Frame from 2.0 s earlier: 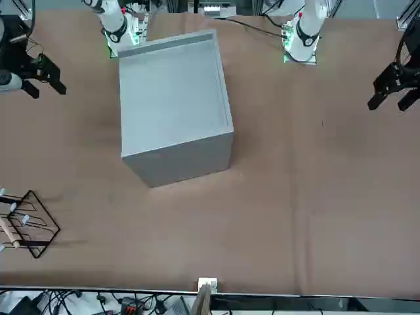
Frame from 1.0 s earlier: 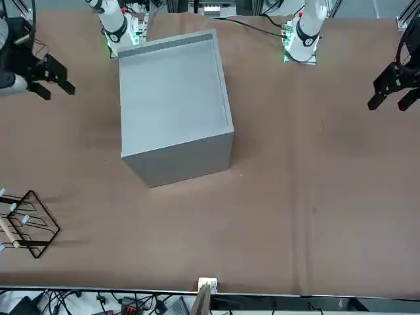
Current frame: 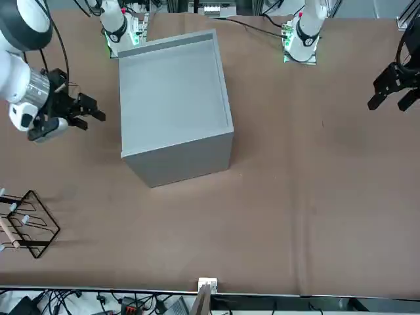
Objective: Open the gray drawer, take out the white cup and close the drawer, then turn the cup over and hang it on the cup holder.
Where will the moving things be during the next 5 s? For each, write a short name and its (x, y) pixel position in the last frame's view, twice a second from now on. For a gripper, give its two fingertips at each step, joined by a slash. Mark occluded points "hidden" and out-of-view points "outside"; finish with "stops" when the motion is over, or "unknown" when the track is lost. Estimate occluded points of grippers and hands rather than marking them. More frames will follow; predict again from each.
gray wooden drawer: hidden hidden hidden hidden hidden hidden (135, 117) (118, 121) (108, 124) (101, 126) (100, 126)
white cup: hidden hidden hidden hidden hidden hidden hidden (122, 127) (112, 129) (105, 131) (103, 131)
left gripper: (104, 118)/(86, 127) (114, 119)/(98, 128) (120, 121)/(105, 131) (125, 123)/(111, 133) (127, 122)/(114, 133) (124, 123)/(111, 133) (107, 122)/(95, 131) (88, 119)/(78, 128) (77, 118)/(67, 128) (67, 119)/(55, 128) (57, 118)/(42, 127)

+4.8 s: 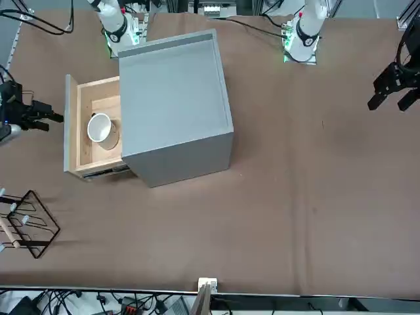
left gripper: (63, 119)/(49, 128) (51, 117)/(35, 125) (66, 123)/(55, 127) (82, 128)/(76, 129) (96, 134)/(89, 137) (99, 135)/(91, 138) (100, 132)/(93, 136) (102, 129)/(95, 134) (104, 128)/(99, 132) stops

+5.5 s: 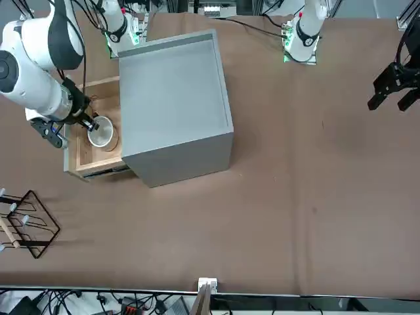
white cup: (103, 133) (77, 121) (52, 108) (26, 95) (22, 102) (32, 117) (45, 130) (58, 141) (66, 148) (73, 152) (73, 152)
left gripper: (98, 126)/(93, 129) (71, 114)/(66, 117) (44, 101)/(40, 104) (17, 89)/(13, 92) (13, 97)/(9, 100) (24, 114)/(20, 116) (38, 127)/(33, 129) (52, 139)/(47, 140) (60, 146)/(56, 147) (68, 150)/(64, 150) (68, 150)/(62, 152)

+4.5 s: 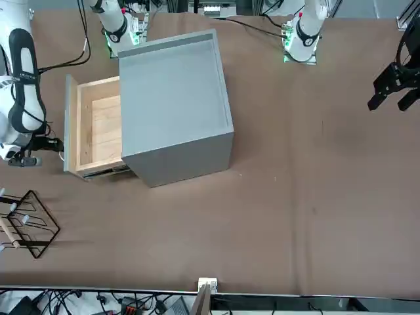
gray wooden drawer: (100, 126) (100, 126) (100, 126) (100, 126) (103, 125) (114, 122) (131, 118) (138, 117) hidden hidden hidden
left gripper: (68, 150)/(64, 150) (68, 150)/(62, 152) (55, 143)/(45, 146) (61, 144)/(53, 145) (69, 143)/(63, 144) (82, 141)/(78, 143) (101, 140)/(97, 141) (114, 138)/(111, 139) (125, 135)/(121, 137) (110, 134)/(106, 136) (96, 133)/(90, 135)

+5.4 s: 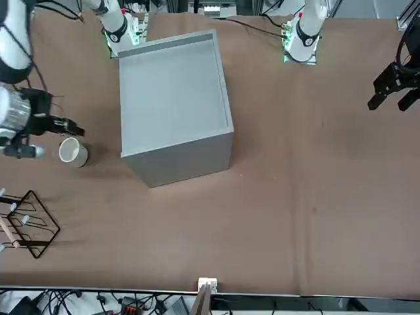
left gripper: (85, 132)/(79, 134) (52, 121)/(44, 126) (37, 115)/(28, 123) (35, 117)/(27, 127) (39, 121)/(30, 134) (46, 126)/(38, 141) (51, 130)/(42, 146) (56, 132)/(46, 149) (60, 133)/(50, 151) (64, 136)/(53, 153) (68, 138)/(57, 155)

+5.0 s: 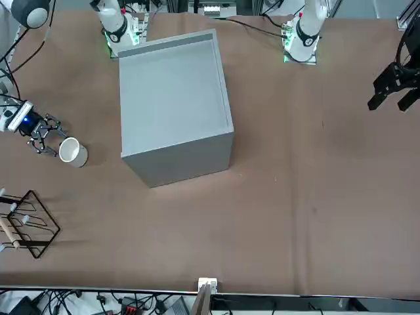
white cup: (73, 152) (73, 152) (73, 152) (71, 155) (59, 156) (43, 155) (26, 158) (17, 165) (10, 168) hidden (0, 172)
left gripper: (68, 138)/(57, 155) (69, 140)/(60, 154) (68, 142)/(62, 152) (64, 146)/(61, 151) (50, 147)/(48, 152) (33, 148)/(31, 153) (17, 151)/(15, 156) (9, 157)/(7, 162) (5, 157)/(3, 162) outside (1, 165)/(0, 169)

